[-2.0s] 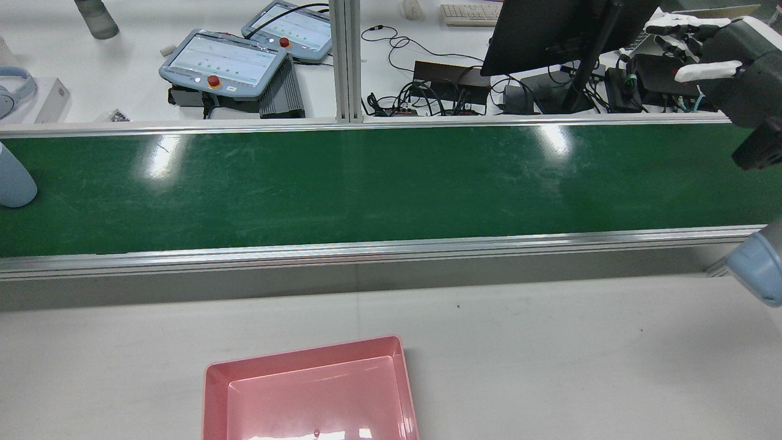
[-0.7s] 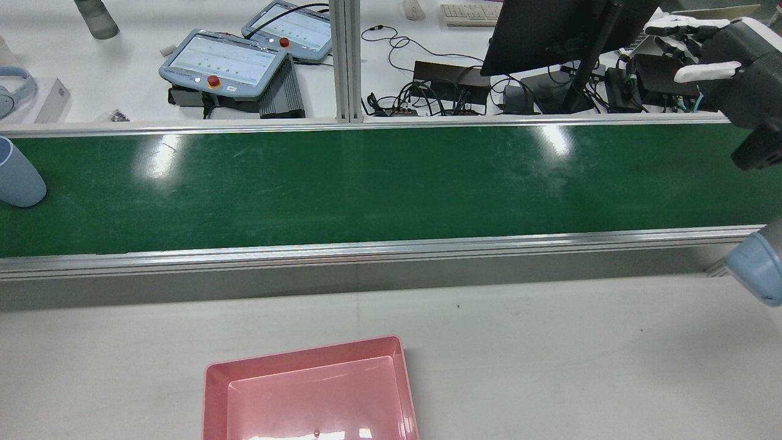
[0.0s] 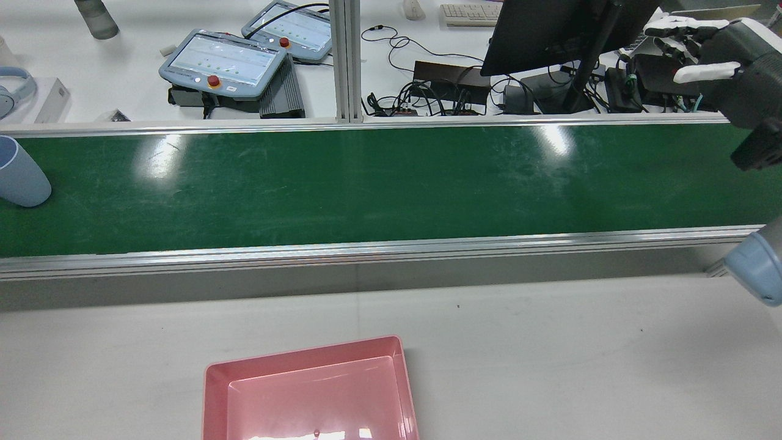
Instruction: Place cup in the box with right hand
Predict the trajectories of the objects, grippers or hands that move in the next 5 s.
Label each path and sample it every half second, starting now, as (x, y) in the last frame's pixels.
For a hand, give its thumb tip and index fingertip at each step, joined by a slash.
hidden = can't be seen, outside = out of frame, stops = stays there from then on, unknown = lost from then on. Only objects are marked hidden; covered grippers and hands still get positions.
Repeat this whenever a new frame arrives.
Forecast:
light blue plastic cup: (16, 172) (19, 172) (22, 171) (24, 171) (26, 171) (28, 171) (31, 170) (33, 170) (36, 170) (40, 170) (43, 170)

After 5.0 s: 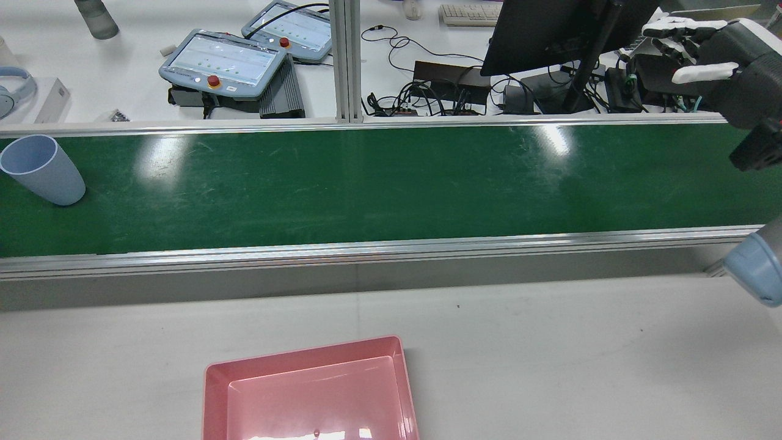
light blue plastic cup: (43, 170) (47, 170) (50, 169) (54, 169) (58, 169) (61, 169) (66, 169) (70, 169) (73, 169) (77, 169) (81, 169)
human hand (left): outside outside outside outside outside outside outside outside outside (418, 11)/(417, 23) (411, 23)/(406, 36)

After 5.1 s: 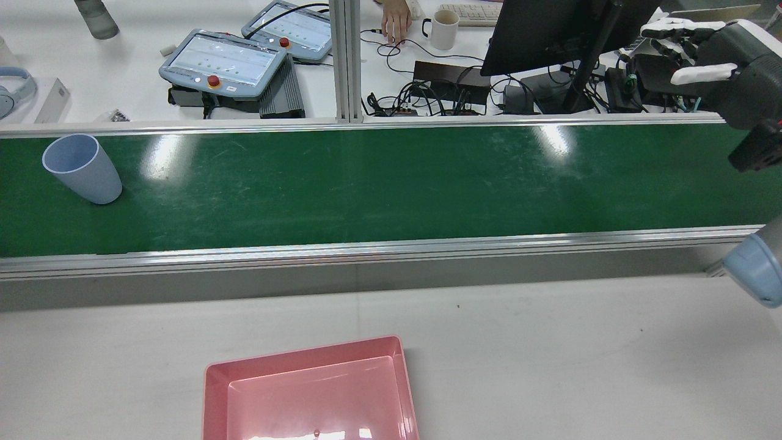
light blue plastic cup: (82, 169) (86, 169) (90, 169) (94, 168) (98, 167) (102, 167) (106, 167) (109, 167) (113, 167) (117, 167) (120, 167)
human hand (left): (409, 26)/(403, 39) (393, 12)/(387, 25) (392, 28)/(384, 41) (379, 35)/(370, 47) (386, 36)/(379, 44) (394, 21)/(384, 25) (402, 13)/(393, 13) (413, 3)/(402, 6) (420, 9)/(412, 14) stops

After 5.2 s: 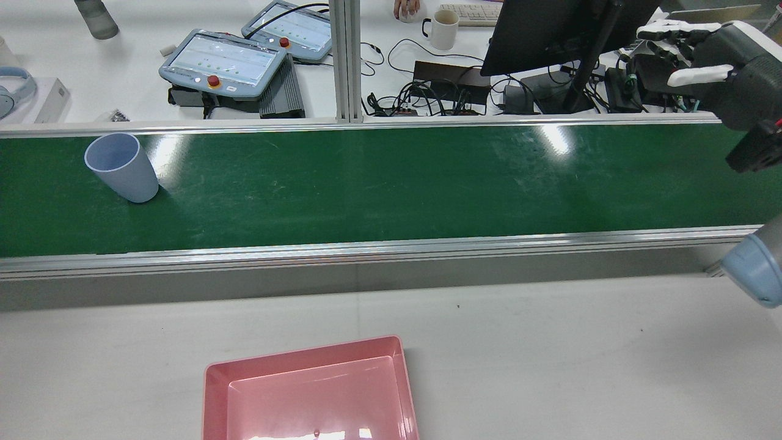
light blue plastic cup: (122, 166) (126, 166) (129, 166) (133, 166) (137, 166) (140, 166) (144, 166) (148, 166) (152, 166) (156, 166) (160, 166)

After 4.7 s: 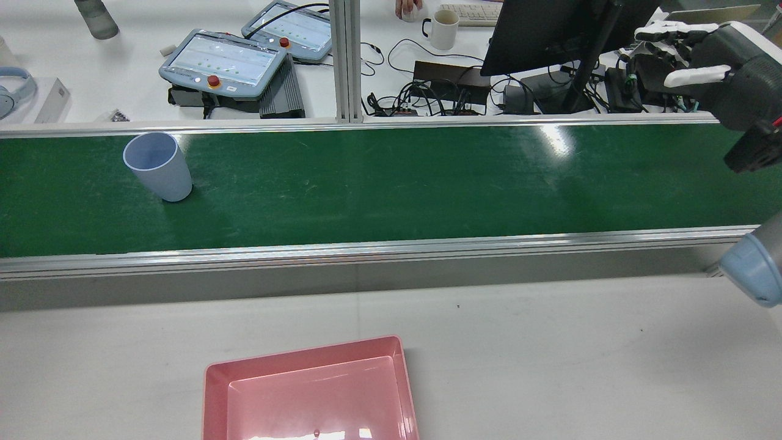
light blue plastic cup: (158, 166) (161, 165) (165, 165) (169, 165) (172, 165) (176, 165) (180, 165) (185, 165) (188, 165) (192, 165) (195, 164)

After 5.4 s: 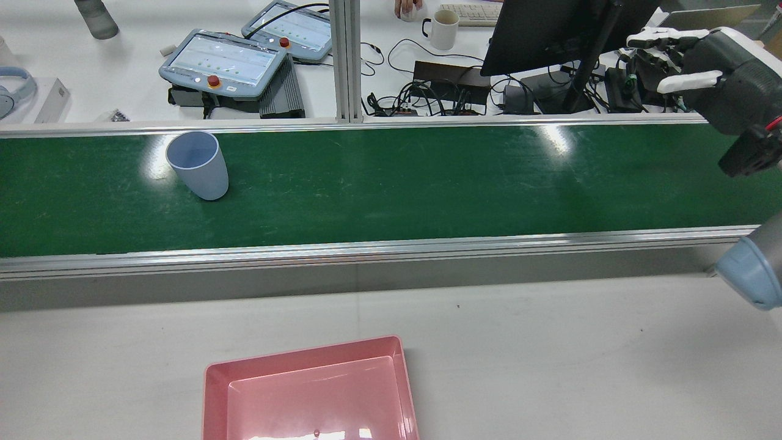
light blue plastic cup: (198, 164) (201, 164) (205, 164) (208, 164) (212, 164) (215, 164) (219, 164) (223, 164) (227, 164) (231, 164) (235, 163)

